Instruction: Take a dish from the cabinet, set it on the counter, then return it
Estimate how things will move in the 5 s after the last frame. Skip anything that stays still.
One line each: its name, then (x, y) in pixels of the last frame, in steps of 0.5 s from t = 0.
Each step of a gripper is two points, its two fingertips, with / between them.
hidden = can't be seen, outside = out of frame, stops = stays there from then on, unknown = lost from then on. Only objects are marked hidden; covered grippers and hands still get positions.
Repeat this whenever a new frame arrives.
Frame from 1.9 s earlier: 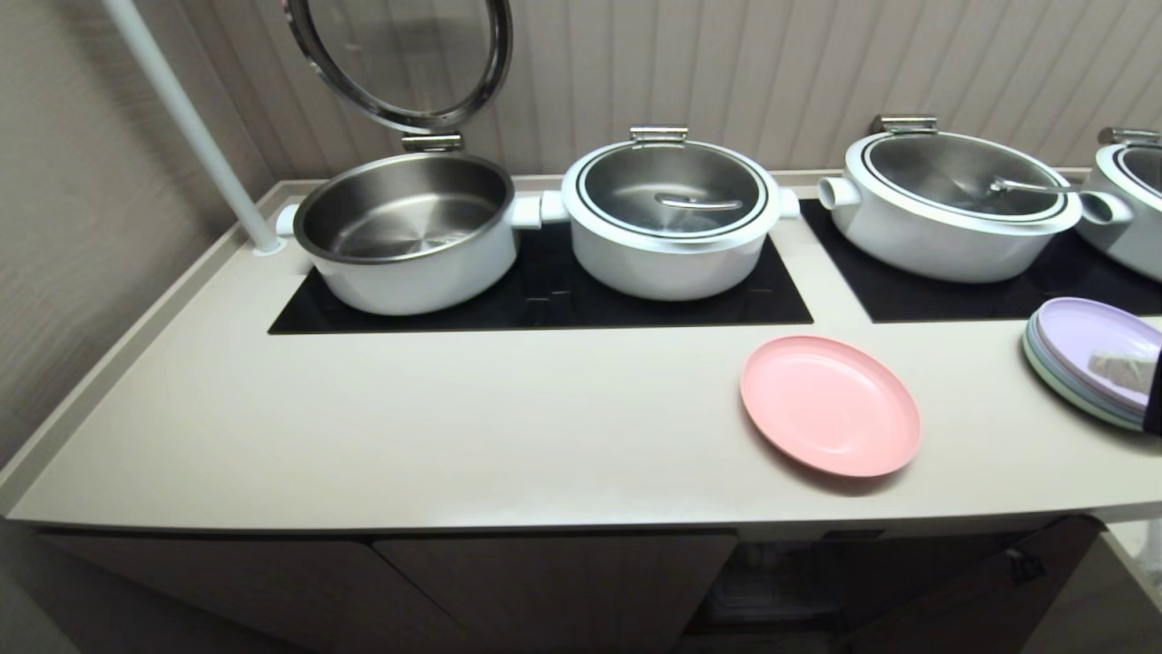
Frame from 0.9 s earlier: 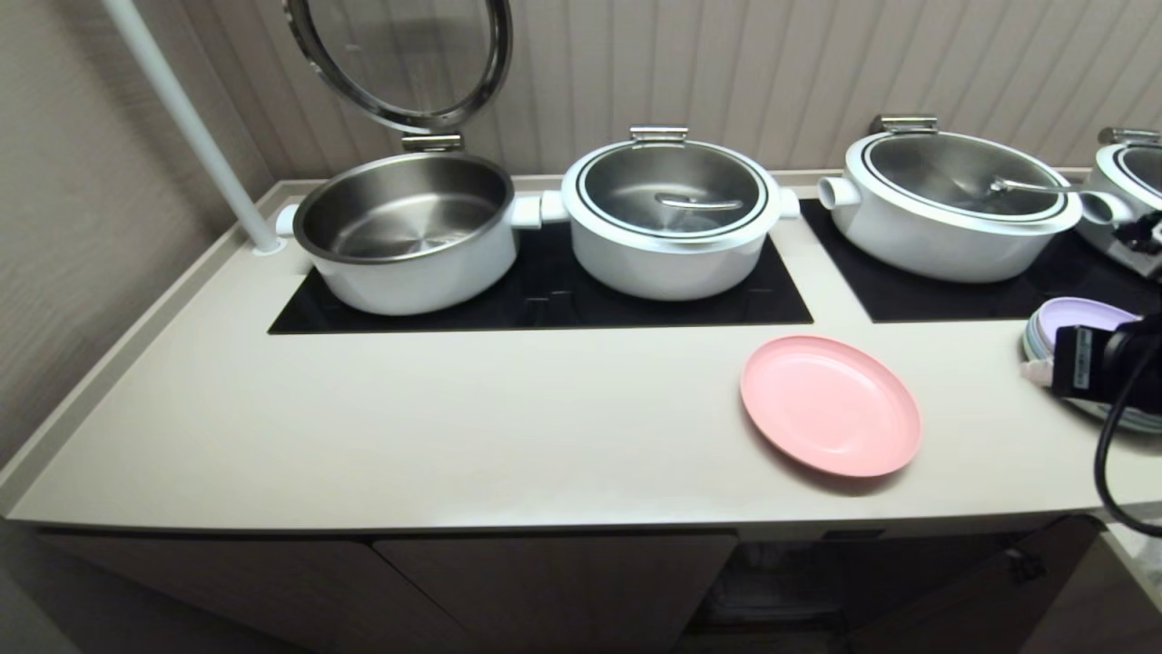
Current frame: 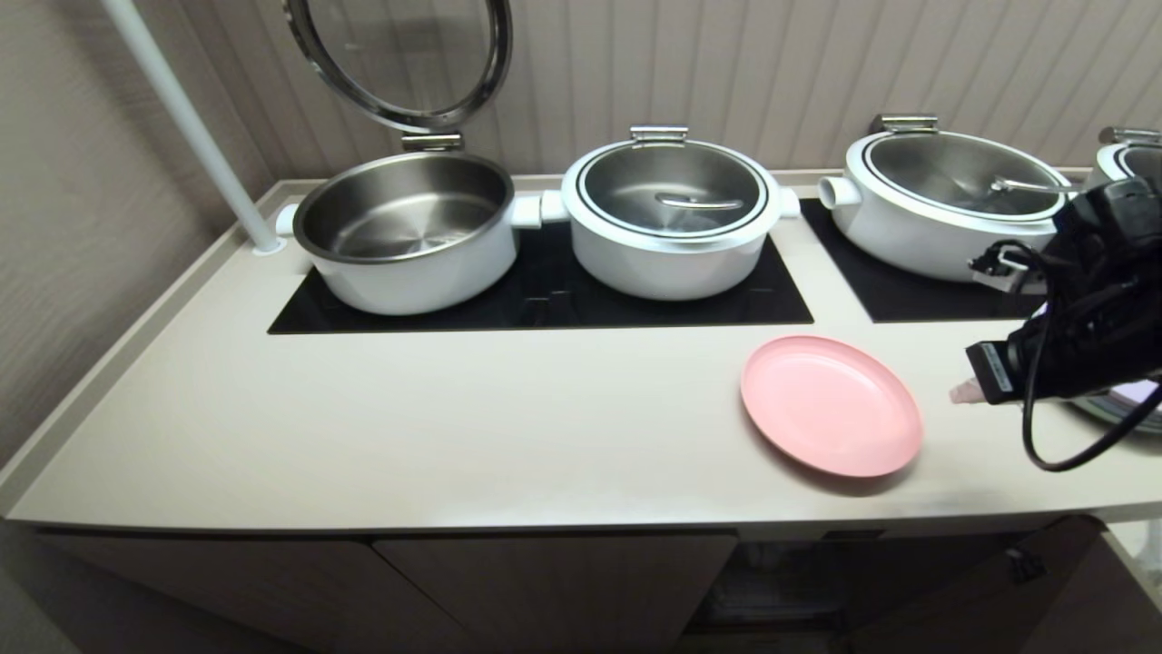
robot's right gripper: (957, 397)/(960, 397) (925, 407)/(947, 405) (899, 402)/(956, 398) (881, 407)/(950, 401) (863, 400)/(934, 394) (850, 398)/(921, 392) (851, 399)/(923, 393) (851, 400)/(925, 396) (863, 394)/(902, 393) (880, 391)/(885, 391) (887, 399)/(893, 399)

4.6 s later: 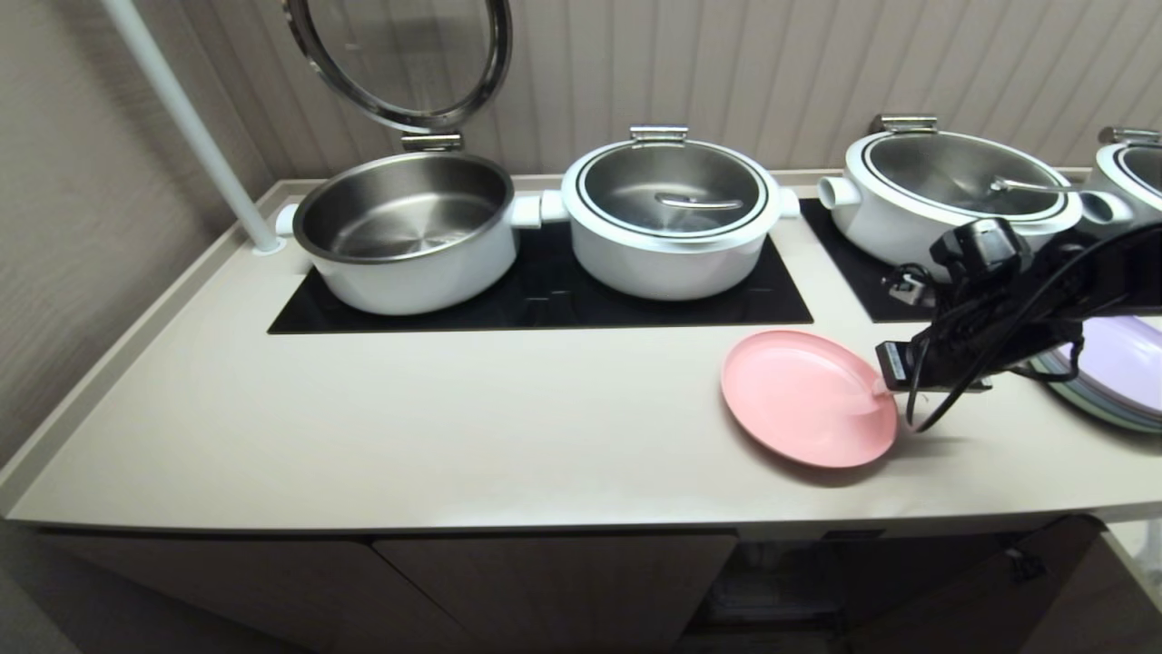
pink plate: (810, 400) (818, 409) (825, 418) (836, 427) (856, 435) (876, 443) (897, 460) (914, 502) (929, 566) (944, 627) (952, 652)
robot's right gripper: (881, 393)/(887, 393) (889, 400)/(895, 400) (902, 407)/(907, 408) (923, 421)/(928, 422) (947, 431)/(953, 433) (975, 452)/(980, 454) (1012, 469)/(1018, 471) (1026, 513)/(1032, 516) (1059, 583)/(1065, 586) outside outside

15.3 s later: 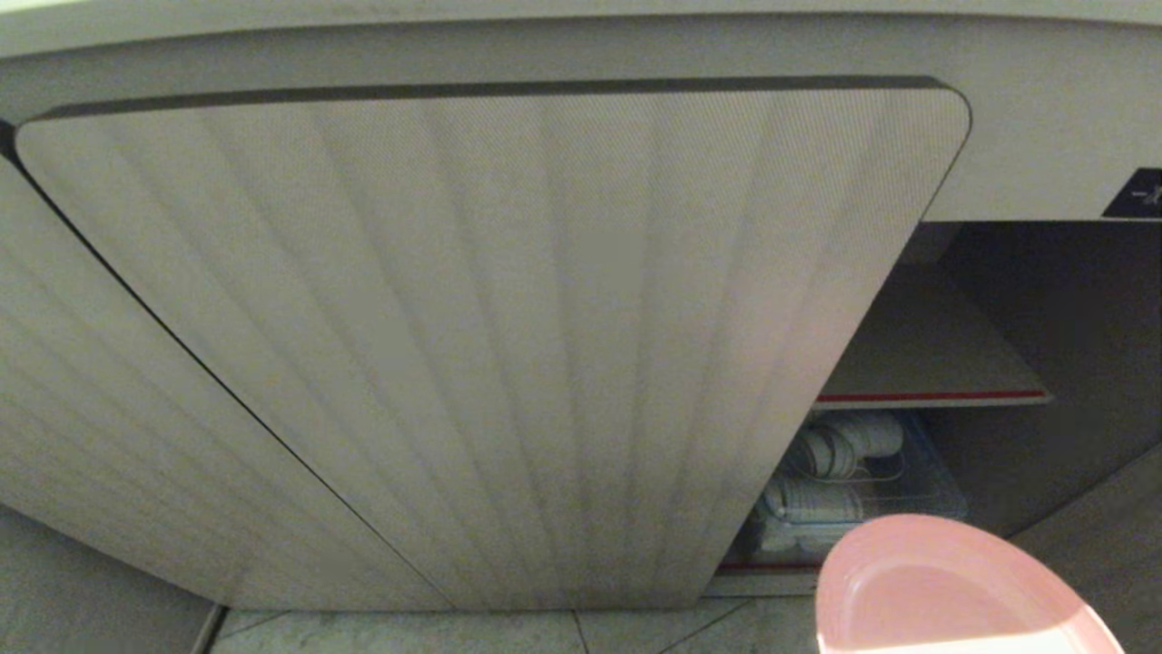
pink plate: (975, 641) (977, 615) (983, 581) (991, 558) (990, 510) (982, 484) (966, 457) (947, 430) (929, 411) (924, 400) (916, 386)
robot's right gripper: outside outside (1124, 634)/(1130, 638) (1125, 613)/(1132, 617) (1113, 562)/(1119, 567) (1097, 534)/(1102, 539) (1082, 515)/(1087, 520) (1047, 476)/(1052, 480) (1022, 463)/(1027, 468) (1013, 445)/(1017, 449) (998, 435)/(1002, 439)

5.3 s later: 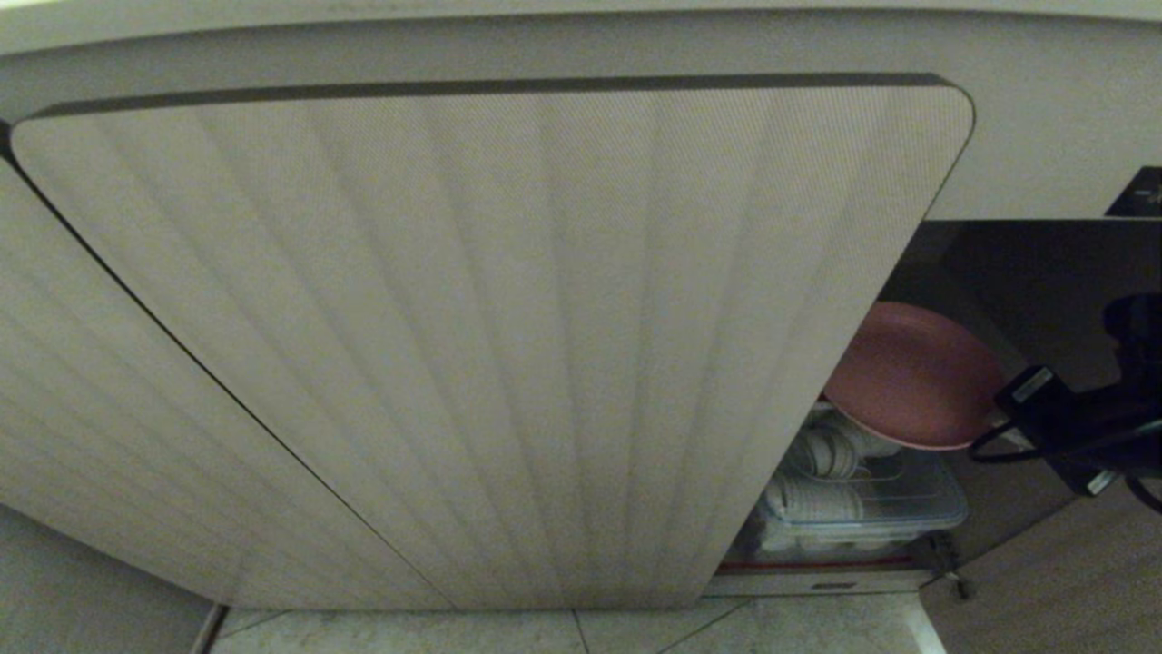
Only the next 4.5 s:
pink plate: (911, 376) (903, 362) (895, 347) (890, 336) (885, 338) (882, 334) stops
robot's right gripper: (991, 422)/(995, 426) (973, 410)/(976, 414) (962, 396)/(966, 400) (956, 385)/(959, 389) (952, 390)/(954, 395) (938, 394)/(940, 398) (930, 386)/(932, 390) (930, 377)/(932, 382) (933, 373)/(935, 377) (941, 376)/(944, 380)

